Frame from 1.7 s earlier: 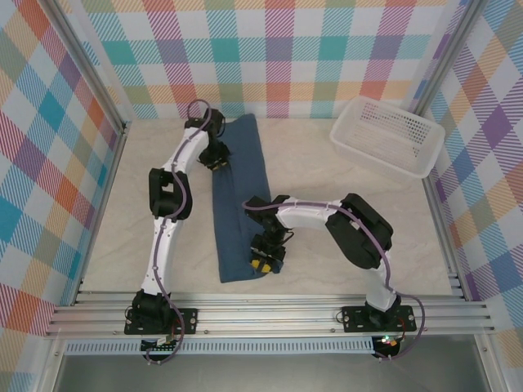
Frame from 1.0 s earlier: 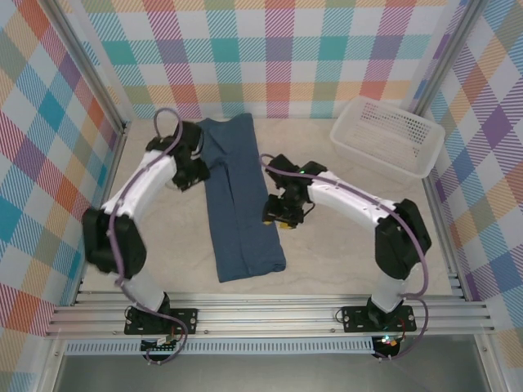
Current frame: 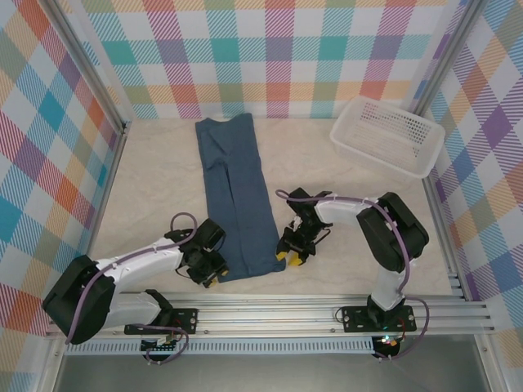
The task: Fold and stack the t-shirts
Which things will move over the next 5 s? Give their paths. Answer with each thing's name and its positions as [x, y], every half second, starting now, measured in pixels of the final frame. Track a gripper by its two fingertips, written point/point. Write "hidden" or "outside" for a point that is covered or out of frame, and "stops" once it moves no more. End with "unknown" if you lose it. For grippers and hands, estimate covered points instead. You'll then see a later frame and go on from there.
blue t-shirt: [239, 198] [239, 199] [239, 199] [241, 209] [240, 204] [236, 182] [236, 180] stops
robot's left gripper: [216, 281]/[224, 275] [221, 277]/[222, 276] [225, 274]/[225, 274] [222, 287]/[222, 287] [220, 273]/[220, 273] [216, 204]/[216, 204] [210, 192]/[210, 192] [208, 186]/[214, 179] [204, 225]/[212, 215] [208, 244]/[215, 233] [209, 227]/[215, 217]
robot's right gripper: [279, 259]/[288, 264] [277, 261]/[283, 264] [277, 266]/[278, 267] [285, 277]/[285, 277] [285, 268]/[285, 268] [264, 198]/[264, 198] [265, 183]/[265, 183] [260, 172]/[268, 178] [275, 196]/[285, 202] [268, 217]/[277, 223] [271, 218]/[271, 218]

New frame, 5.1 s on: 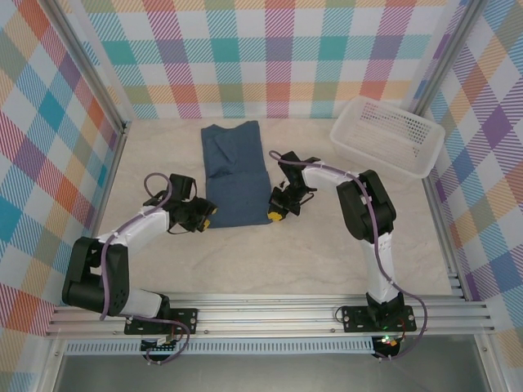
blue t-shirt: [235, 176] [235, 176] [243, 179] [272, 197] [280, 217] [284, 230] [284, 227] [283, 222] [281, 215] [282, 204] [282, 204]
robot's left gripper: [208, 221]/[213, 212] [203, 230]/[209, 220] [217, 225]/[217, 225] [234, 246]/[234, 246] [245, 256]/[245, 256] [250, 246]/[250, 246] [251, 219]/[251, 219] [251, 199]/[251, 199] [256, 186]/[256, 186] [251, 175]/[260, 170] [260, 180]/[264, 177]
robot's right gripper: [271, 218]/[271, 218] [271, 218]/[271, 218] [274, 222]/[274, 222] [297, 252]/[297, 252] [310, 260]/[310, 260] [321, 260]/[321, 260] [321, 229]/[321, 229] [315, 205]/[315, 205] [316, 201]/[316, 201] [319, 187]/[327, 194] [308, 193]/[309, 194]

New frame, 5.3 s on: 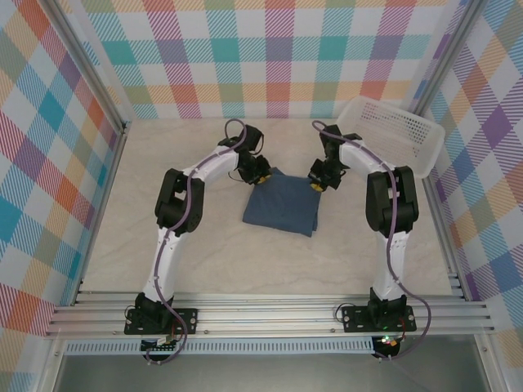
blue t-shirt: [283, 203] [283, 202] [282, 201] [281, 200] [236, 181] [191, 164] [165, 156] stops
robot's left gripper: [263, 178]/[267, 176] [254, 176]/[263, 171] [245, 194]/[251, 191] [252, 196]/[252, 196] [213, 181]/[213, 181] [160, 146]/[160, 146] [130, 148]/[130, 148] [134, 147]/[134, 147] [121, 151]/[139, 140] [142, 175]/[169, 156] [146, 228]/[175, 219]
robot's right gripper: [314, 187]/[315, 188] [311, 189]/[315, 191] [313, 172]/[322, 177] [313, 188]/[321, 193] [315, 194]/[322, 199] [316, 200]/[323, 204] [317, 206]/[324, 210] [314, 170]/[320, 173] [319, 170]/[329, 175] [351, 177]/[378, 191] [360, 216]/[390, 221]

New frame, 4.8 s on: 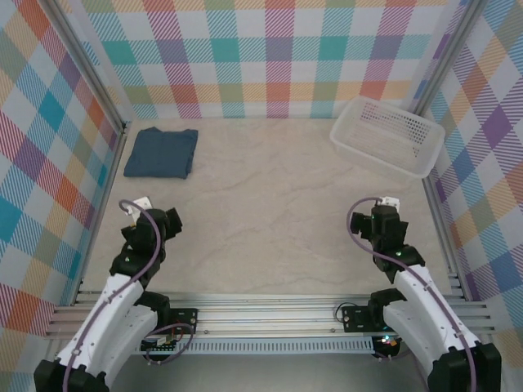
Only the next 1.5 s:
robot's left gripper: [137, 224]/[168, 212] [158, 213]/[186, 207] [158, 201]/[185, 195] [159, 197]/[186, 191]
robot's right gripper: [360, 215]/[391, 221] [360, 204]/[388, 210] [354, 190]/[381, 194] [351, 187]/[378, 189]

